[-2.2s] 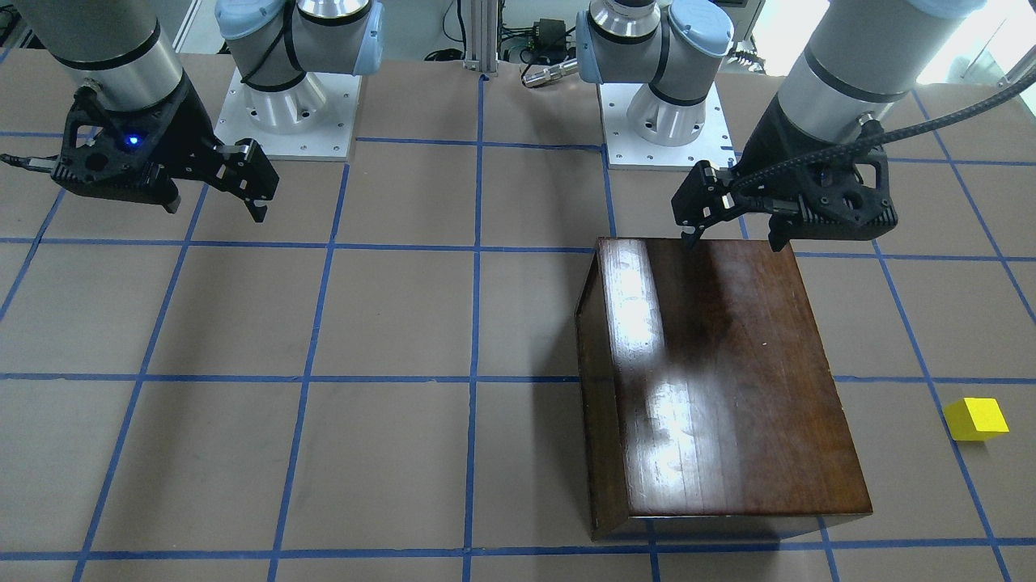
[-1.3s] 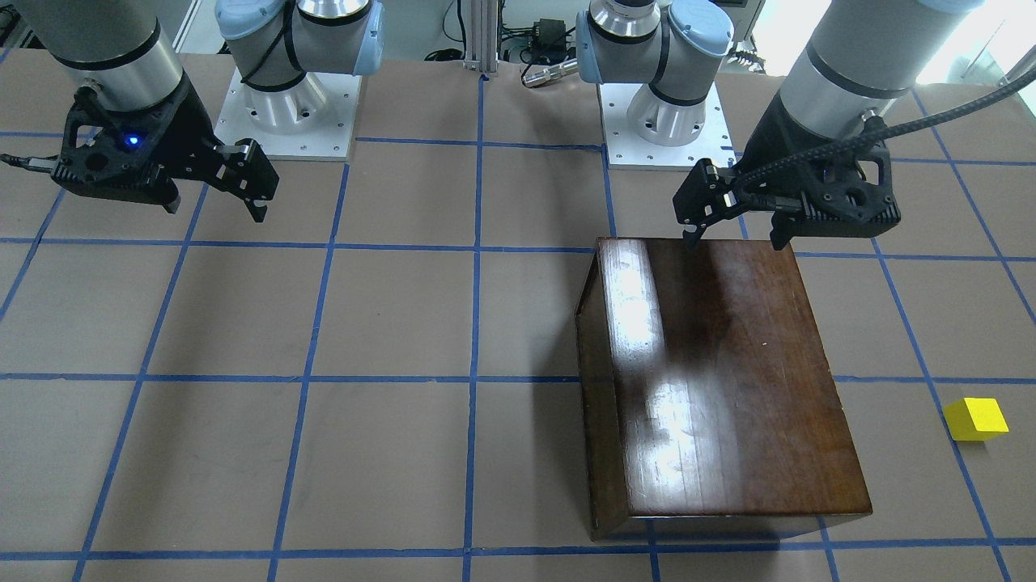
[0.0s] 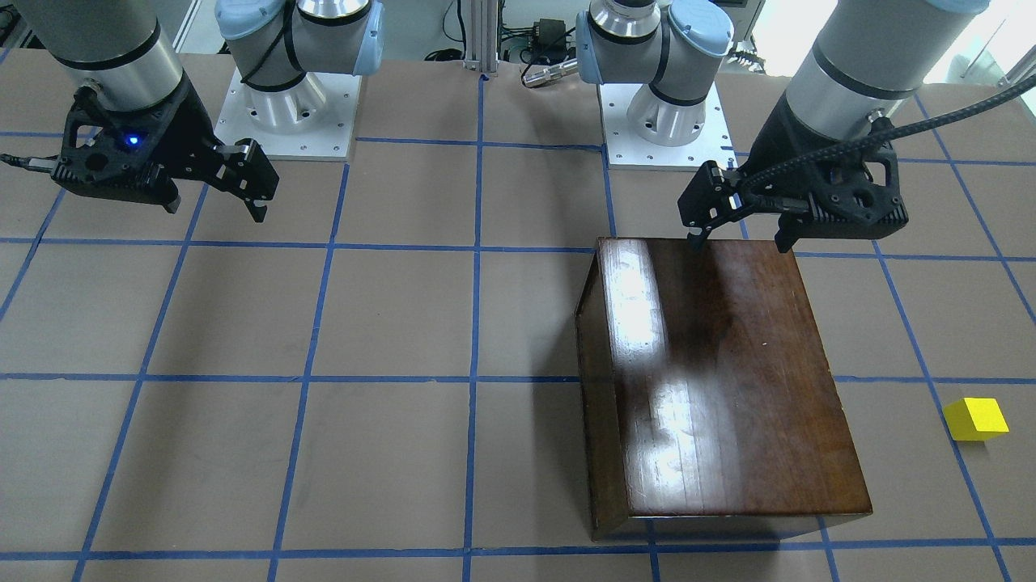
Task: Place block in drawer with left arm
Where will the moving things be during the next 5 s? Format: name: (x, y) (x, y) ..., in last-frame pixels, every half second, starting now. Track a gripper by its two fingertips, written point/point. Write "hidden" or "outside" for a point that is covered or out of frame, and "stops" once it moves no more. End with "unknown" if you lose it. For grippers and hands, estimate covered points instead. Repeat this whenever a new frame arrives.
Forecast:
robot's left gripper: (776, 253)/(695, 252) (796, 291)/(719, 292) (878, 345)/(807, 349) (929, 360)/(864, 359) (923, 380)/(875, 377) (887, 396)/(845, 384) (862, 398)/(822, 383) (848, 396)/(811, 381) (847, 398)/(812, 384) (854, 400)/(818, 385) (863, 399)/(828, 384)

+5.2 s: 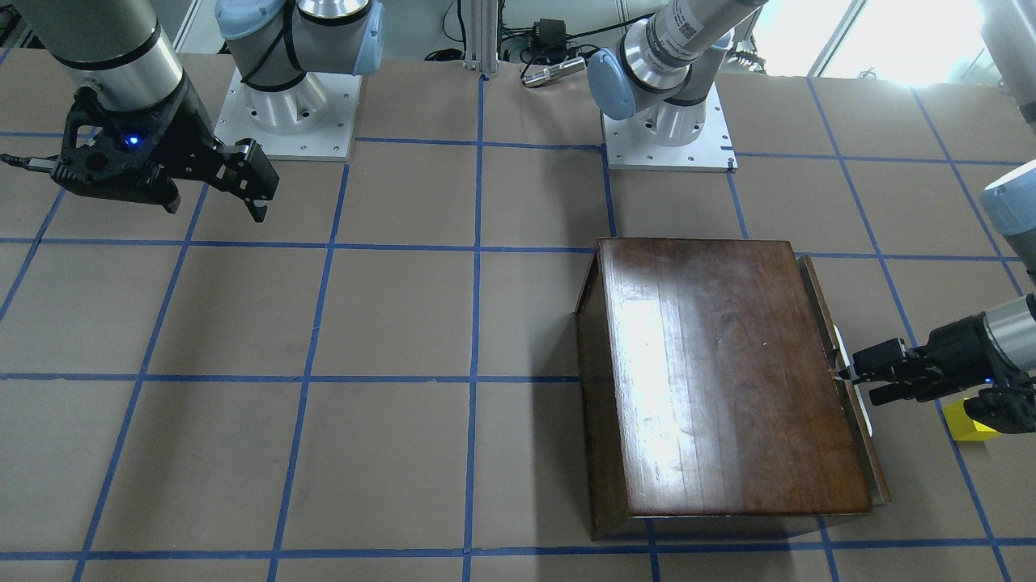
wooden drawer: (748, 383) (752, 383) (765, 383) (778, 383) (787, 383) (794, 383) (803, 383) (812, 383) stops
robot's left gripper: (867, 398)/(832, 383) (877, 395)/(841, 381) (891, 393)/(852, 378) (909, 388)/(869, 375) (923, 382)/(883, 370) (933, 377)/(891, 365) (938, 378)/(896, 367) (959, 366)/(916, 357) (972, 366)/(928, 358) (1017, 392)/(967, 386) (1020, 420)/(966, 417)

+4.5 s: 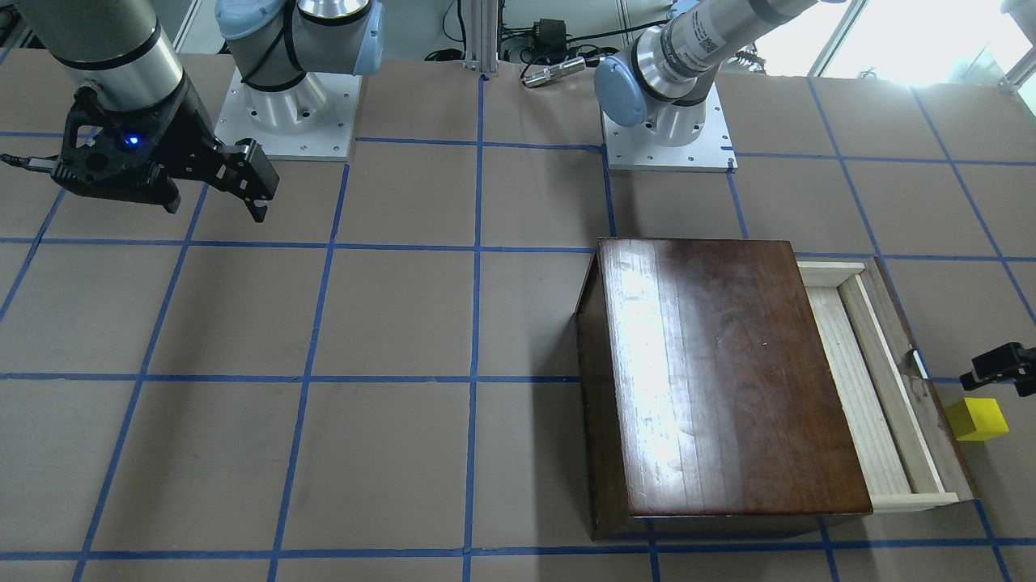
yellow block: (974, 419) (976, 420) (978, 420) (979, 420) (993, 403) (1000, 379) (970, 355) (940, 338) (903, 360) (867, 380) (863, 382)
robot's left gripper: (1015, 389)/(965, 384) (1021, 419)/(967, 416) (1004, 420)/(953, 417) (993, 419)/(954, 417) (1004, 411)/(972, 410) (1018, 372)/(985, 370) (1006, 335)/(970, 333) (945, 330)/(907, 331) (893, 348)/(856, 350) (869, 377)/(834, 378) (867, 382)/(831, 384)

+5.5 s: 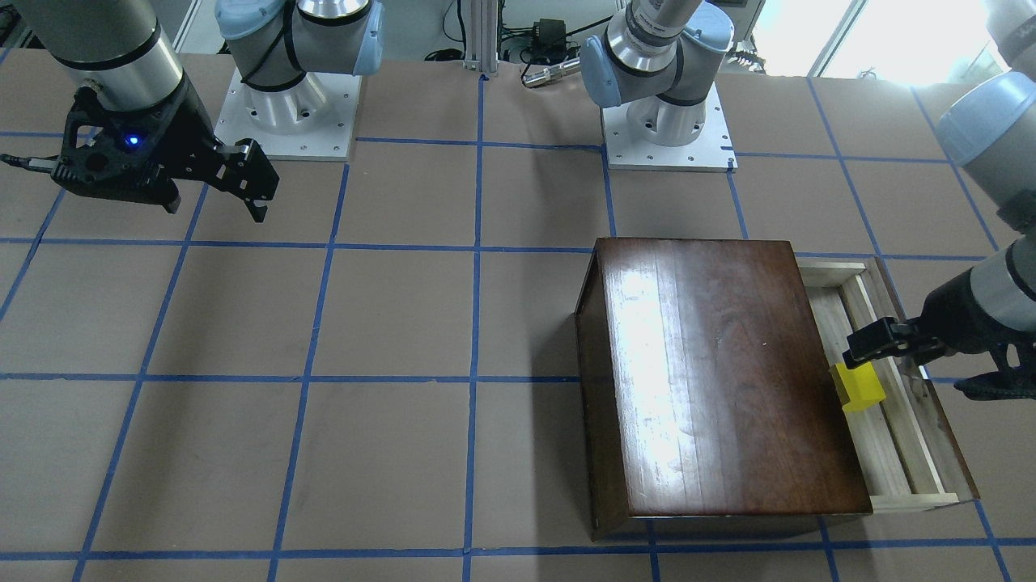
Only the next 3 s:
robot's left gripper: (908, 360)/(845, 363) (927, 308)/(859, 309) (942, 238)/(867, 239) (883, 215)/(805, 215) (784, 218)/(707, 223) (769, 230)/(692, 235) (772, 240)/(694, 244)

